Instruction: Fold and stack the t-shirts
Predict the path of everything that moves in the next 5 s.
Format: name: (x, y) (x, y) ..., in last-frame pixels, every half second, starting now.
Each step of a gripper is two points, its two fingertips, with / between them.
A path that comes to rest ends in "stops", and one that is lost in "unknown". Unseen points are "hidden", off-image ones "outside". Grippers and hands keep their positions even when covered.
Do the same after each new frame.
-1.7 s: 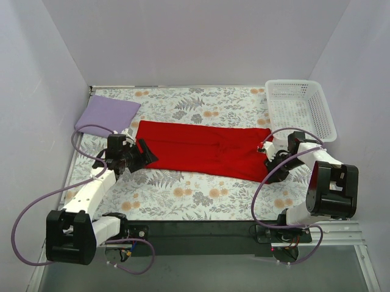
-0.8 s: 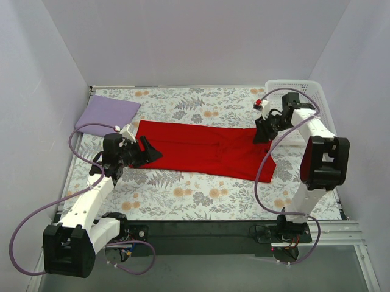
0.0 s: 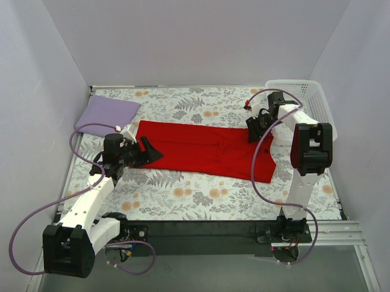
robot's left gripper: (152, 158)/(163, 155) (152, 158)/(163, 155) (153, 159)/(163, 155) (153, 159)/(163, 155) (153, 159)/(163, 155) (152, 158)/(163, 155) (143, 161)/(156, 155) (125, 157)/(139, 148) (111, 151)/(129, 142) (111, 152)/(128, 143) (114, 151)/(132, 143)
robot's right gripper: (249, 142)/(254, 139) (249, 144)/(250, 144) (250, 143)/(250, 143) (249, 138)/(249, 138) (249, 135)/(253, 132) (221, 148)/(223, 144) (220, 146)/(222, 139) (189, 188)/(185, 175) (170, 178)/(169, 164) (165, 167)/(165, 166) (163, 171)/(163, 171)

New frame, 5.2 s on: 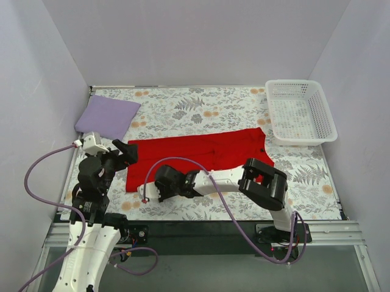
red t-shirt: (199, 160) (192, 173) (192, 173) (192, 173) (192, 172) (189, 166) (177, 156) (177, 156) (177, 156) (179, 157) (190, 165)
robot's left gripper: (118, 149)/(136, 143) (149, 148)/(163, 147) (195, 134)/(205, 137) (220, 135)/(227, 139) (223, 138)/(228, 141) (214, 126)/(215, 126) (179, 113)/(190, 109) (132, 121)/(152, 116) (125, 156)/(142, 147) (126, 159)/(142, 150) (146, 158)/(162, 152)
robot's right gripper: (163, 189)/(163, 189) (190, 194)/(183, 179) (255, 159)/(262, 147) (256, 159)/(263, 148) (256, 159)/(262, 148) (256, 159)/(262, 148) (252, 164)/(258, 154) (213, 200)/(204, 186) (181, 195)/(175, 187) (184, 191)/(184, 191) (220, 200)/(218, 198)

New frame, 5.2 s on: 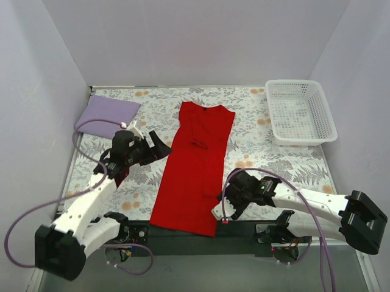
red t-shirt: (195, 169) (195, 169) (195, 168) (188, 158) (186, 155) (186, 155) (186, 155) (187, 154) (188, 153) stops
robot's left gripper: (157, 155)/(172, 149) (173, 126)/(184, 123) (182, 117)/(183, 117) (168, 110)/(169, 110) (148, 113)/(162, 111) (158, 152)/(166, 172) (159, 182)/(161, 197) (166, 197)/(164, 209) (172, 206)/(169, 216) (174, 205)/(174, 209) (176, 203)/(175, 204)
robot's right gripper: (232, 204)/(224, 193) (243, 171)/(248, 158) (245, 161)/(253, 150) (243, 165)/(251, 154) (228, 195)/(225, 175) (212, 213)/(204, 196) (206, 216)/(201, 205) (205, 208)/(205, 208) (208, 204)/(208, 204) stops

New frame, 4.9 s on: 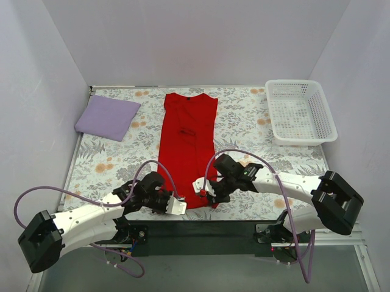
red t-shirt: (188, 151) (189, 147) (189, 140) (189, 133) (189, 131) (189, 130) (189, 130) (189, 130) (189, 130) (189, 130) (191, 140)
robot's left gripper: (174, 206)/(173, 207) (177, 194)/(177, 196) (177, 155)/(177, 157) (177, 132)/(177, 134) (178, 126)/(178, 128) (174, 117)/(179, 128) (171, 122)/(176, 138) (172, 157)/(173, 171) (172, 154)/(173, 164) (171, 157)/(172, 160) (178, 174)/(178, 176)
robot's right gripper: (208, 204)/(208, 204) (206, 186)/(206, 186) (205, 157)/(205, 157) (206, 134)/(206, 134) (207, 127)/(207, 127) (205, 125)/(208, 119) (215, 141)/(215, 125) (209, 163)/(207, 148) (210, 165)/(208, 152) (209, 162)/(208, 156) (212, 171)/(212, 171)

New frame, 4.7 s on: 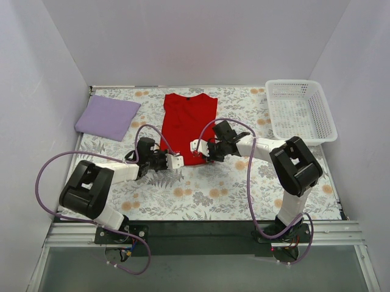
red t-shirt: (189, 130) (192, 146) (196, 161) (196, 153) (197, 143) (197, 139) (196, 135) stops
robot's left gripper: (172, 159)/(172, 161) (181, 185)/(180, 187) (181, 196)/(181, 198) (178, 150)/(178, 151) (182, 125)/(183, 127) (183, 119)/(183, 121) (179, 112)/(182, 118) (154, 92)/(173, 97) (160, 141)/(175, 137) (166, 131)/(178, 128) (175, 131)/(179, 130)
robot's right gripper: (208, 160)/(208, 159) (217, 181)/(217, 181) (221, 191)/(221, 191) (210, 147)/(210, 147) (215, 124)/(215, 124) (215, 123)/(215, 123) (215, 120)/(217, 116) (212, 113)/(220, 103) (228, 162)/(231, 152) (232, 165)/(235, 151) (234, 162)/(237, 149)

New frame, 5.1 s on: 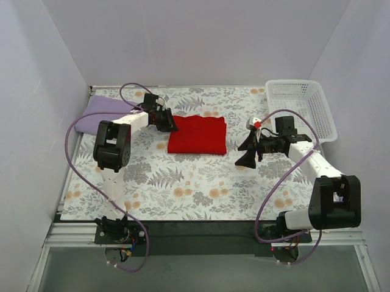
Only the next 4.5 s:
red t-shirt: (197, 135) (182, 140) (153, 133) (135, 123) (125, 114) (117, 111) (115, 109) (115, 110) (115, 113) (115, 114)
robot's left gripper: (176, 132)/(179, 131) (158, 133)/(159, 134) (132, 119)/(133, 120) (120, 108)/(121, 109) (115, 98)/(116, 99) (108, 94)/(110, 95) (105, 90)/(106, 91) (94, 90)/(107, 100) (90, 81)/(113, 78) (122, 141)/(140, 134)
robot's right gripper: (235, 162)/(238, 149) (237, 161)/(240, 148) (237, 161)/(240, 148) (238, 163)/(240, 151) (239, 164)/(241, 153) (239, 165)/(240, 154) (239, 165)/(240, 155) (240, 166)/(241, 156) (240, 168)/(241, 158) (256, 161)/(269, 147)

